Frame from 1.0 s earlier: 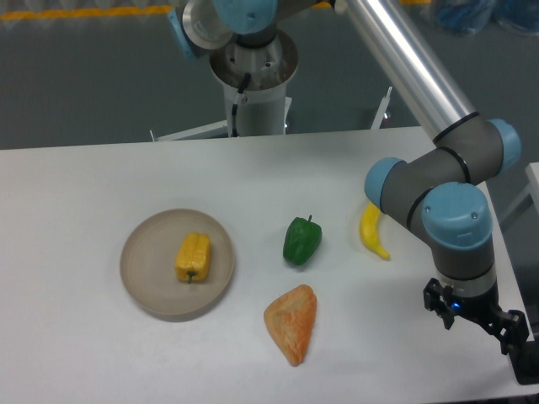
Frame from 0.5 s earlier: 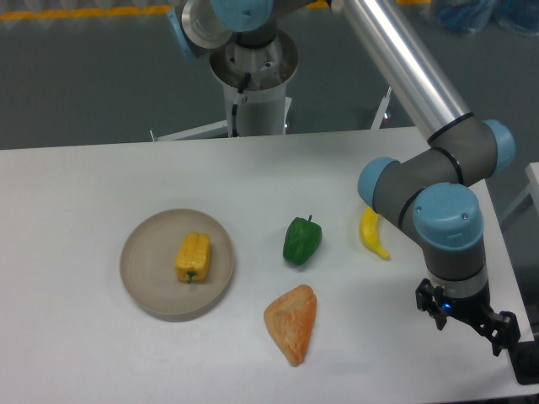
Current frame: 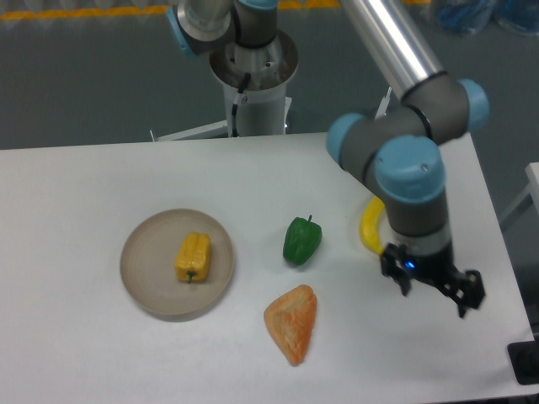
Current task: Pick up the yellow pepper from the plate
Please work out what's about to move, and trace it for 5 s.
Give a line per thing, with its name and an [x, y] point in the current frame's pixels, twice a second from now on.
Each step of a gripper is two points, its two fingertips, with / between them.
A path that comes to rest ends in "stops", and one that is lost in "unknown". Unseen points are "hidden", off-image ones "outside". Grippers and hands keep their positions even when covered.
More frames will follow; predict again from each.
yellow pepper: [193, 257] [193, 257] [193, 257] [193, 257] [193, 257] [193, 257] [194, 258] [194, 256] [234, 249] [313, 241] [349, 238]
gripper: [475, 327]/[421, 304] [356, 244]/[305, 234] [264, 229]/[216, 219] [231, 253]/[187, 242] [220, 254]/[178, 242] [216, 256]/[175, 244] [207, 257]/[188, 252] [205, 257]/[188, 251] [236, 247]/[217, 241] [341, 239]/[321, 233] [364, 238]/[344, 232]

